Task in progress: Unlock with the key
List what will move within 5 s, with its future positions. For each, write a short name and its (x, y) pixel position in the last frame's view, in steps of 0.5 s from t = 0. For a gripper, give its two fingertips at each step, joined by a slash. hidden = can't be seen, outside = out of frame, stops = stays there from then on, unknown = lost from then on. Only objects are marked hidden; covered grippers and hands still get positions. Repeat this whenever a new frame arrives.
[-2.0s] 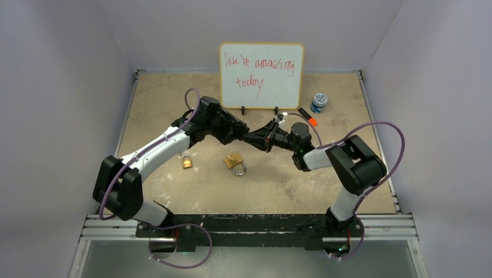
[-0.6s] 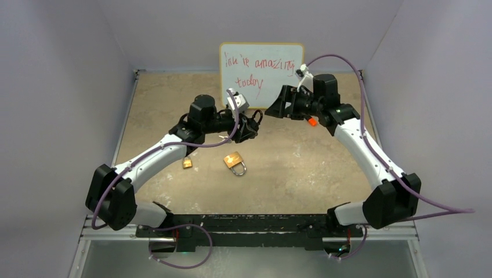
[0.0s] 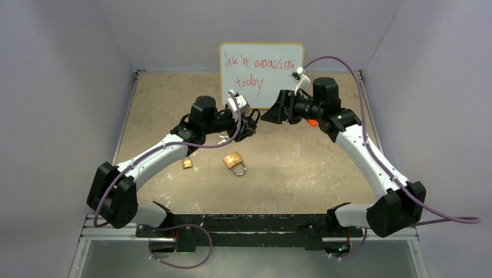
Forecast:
black padlock: (251, 121) (253, 128) (254, 135) (251, 132) (257, 130) (263, 131) stops
black-headed key: hidden hidden hidden (248, 144) (255, 141) (262, 142) stops
robot's left gripper: (249, 119)/(255, 130) (254, 124)/(258, 136) (257, 133)/(261, 143) (247, 130)/(256, 133) (255, 131)/(266, 132) (257, 131)/(271, 133) (247, 118)/(262, 119) (208, 105)/(224, 101) (189, 122)/(205, 118) (179, 129)/(195, 123) (180, 131)/(195, 125)
robot's right gripper: (262, 117)/(273, 117) (263, 121)/(267, 121) (265, 122)/(269, 122) (283, 142)/(292, 145) (291, 148)/(300, 151) (290, 150)/(301, 153) (284, 142)/(296, 145) (248, 135)/(259, 136) (226, 134)/(234, 133) (222, 139)/(229, 137) (226, 140)/(228, 139)

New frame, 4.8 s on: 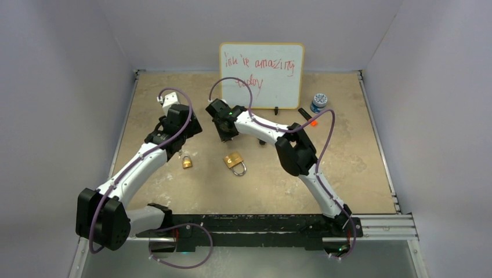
silver keys on a ring: hidden (227, 145) (228, 144) (227, 144) (234, 141) (232, 124) (237, 128) (238, 131) (238, 132) (238, 132) (236, 137)
robot's left gripper: (180, 130)/(195, 124) (180, 132)/(195, 125) (180, 132)/(195, 126) (181, 133)/(196, 126) (193, 129)/(208, 122) (220, 117)/(230, 116) (238, 125)/(240, 133) (239, 131)/(239, 132) (239, 131)/(239, 132) (238, 133)/(238, 134) (237, 137)/(237, 138)
robot's right gripper: (226, 138)/(230, 136) (223, 143)/(230, 141) (223, 141)/(229, 139) (225, 140)/(225, 140) (232, 137)/(232, 137) (233, 120)/(233, 120) (237, 122)/(237, 122) (238, 123)/(238, 123) (238, 130)/(245, 129) (240, 133)/(242, 130) (237, 137)/(239, 132)

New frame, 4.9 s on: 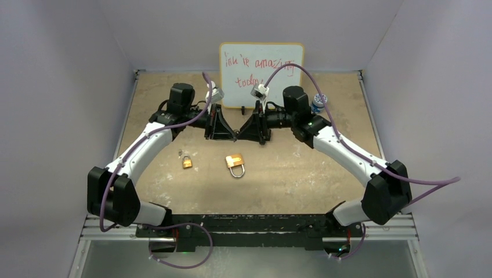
silver keys on a ring: (236, 137) (237, 137) (238, 139) (235, 139) (231, 129) (227, 117) (227, 113) (228, 113) (228, 114) (234, 123) (239, 140)
robot's left gripper: (237, 137)/(237, 137) (237, 137)/(237, 138) (237, 136)/(237, 137) (229, 127)/(235, 133) (209, 119)/(220, 119) (220, 120)/(224, 116) (226, 115)/(226, 112) (226, 113)/(227, 112) (226, 114)/(226, 113) (229, 126)/(229, 126) (232, 140)/(233, 140)
robot's right gripper: (237, 136)/(239, 131) (237, 140)/(237, 136) (238, 141)/(238, 141) (235, 143)/(235, 143) (231, 128)/(231, 128) (227, 114)/(227, 114) (226, 111)/(226, 111) (226, 110)/(226, 110) (227, 107)/(226, 115) (250, 115)/(249, 123) (240, 135)/(242, 132)

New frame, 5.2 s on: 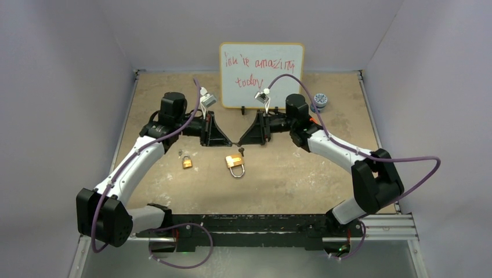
silver keys on a ring: (240, 147) (238, 150) (235, 149) (234, 145) (234, 144) (234, 143) (232, 144) (234, 148) (234, 148) (236, 150) (245, 156)
robot's left gripper: (232, 142)/(232, 143) (231, 144)/(232, 145) (232, 145)/(232, 145) (233, 138)/(235, 140) (234, 133)/(235, 135) (233, 136)/(234, 136) (232, 137)/(232, 137) (232, 141)/(232, 142) (232, 141)/(232, 141) (232, 136)/(234, 139) (214, 139)/(226, 137)
robot's right gripper: (239, 142)/(240, 140) (239, 146)/(239, 145) (237, 146)/(237, 146) (235, 141)/(235, 141) (234, 139)/(234, 139) (235, 138)/(235, 138) (237, 139)/(237, 135) (235, 139)/(235, 136) (233, 144)/(233, 143) (232, 143)/(232, 143) (244, 151)/(244, 151)

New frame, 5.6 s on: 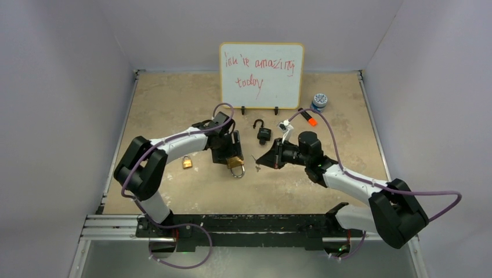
silver keys on a ring: (256, 164) (261, 164) (262, 164) (263, 164) (264, 164) (265, 164) (266, 162) (268, 162) (269, 164) (269, 164) (265, 166)
large brass padlock: (236, 165) (238, 164) (238, 164) (234, 163) (230, 162) (227, 160) (227, 160) (228, 160) (228, 160) (228, 160) (234, 160)
robot's left gripper: (227, 162)/(242, 158) (227, 163)/(239, 159) (247, 162)/(256, 160) (232, 168)/(246, 165) (225, 153)/(239, 152) (228, 151)/(242, 151) (222, 146)/(238, 143) (217, 157)/(237, 152) (217, 162)/(237, 158) (220, 165)/(235, 161) (229, 164)/(243, 158)
robot's right gripper: (257, 160)/(257, 160) (261, 160)/(261, 160) (262, 161)/(262, 161) (263, 162)/(263, 162) (264, 160)/(264, 160) (264, 160)/(264, 160) (266, 158)/(266, 158) (268, 157)/(268, 157) (269, 160)/(269, 160) (268, 160)/(268, 160) (264, 162)/(264, 162)

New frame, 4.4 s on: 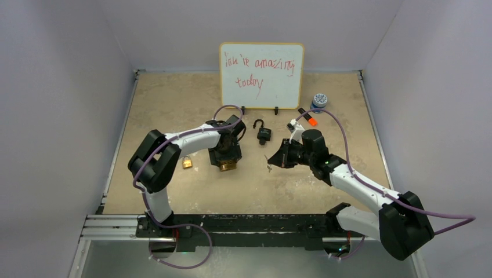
silver keys on a ring: (269, 164) (266, 166) (260, 167) (257, 167) (257, 167) (256, 167) (255, 166) (254, 163) (252, 159) (249, 154) (247, 148)
large brass padlock: (228, 160) (233, 160) (242, 153) (244, 154) (244, 155) (244, 154) (243, 154) (243, 152) (242, 149) (241, 144) (239, 139)
robot's left gripper: (220, 165)/(235, 161) (226, 165)/(241, 161) (241, 161)/(251, 149) (245, 161)/(253, 147) (244, 163)/(252, 149) (244, 163)/(252, 149) (244, 162)/(252, 148) (243, 159)/(249, 145) (242, 157)/(248, 142) (241, 156)/(248, 141) (240, 144)/(246, 130)
robot's right gripper: (268, 160)/(268, 160) (266, 162)/(266, 162) (259, 163)/(259, 163) (257, 164)/(257, 164) (257, 164)/(257, 164) (256, 165)/(256, 165) (255, 163)/(255, 163) (254, 157)/(254, 157) (253, 155)/(253, 155) (250, 152)/(250, 152) (246, 143)/(246, 143)

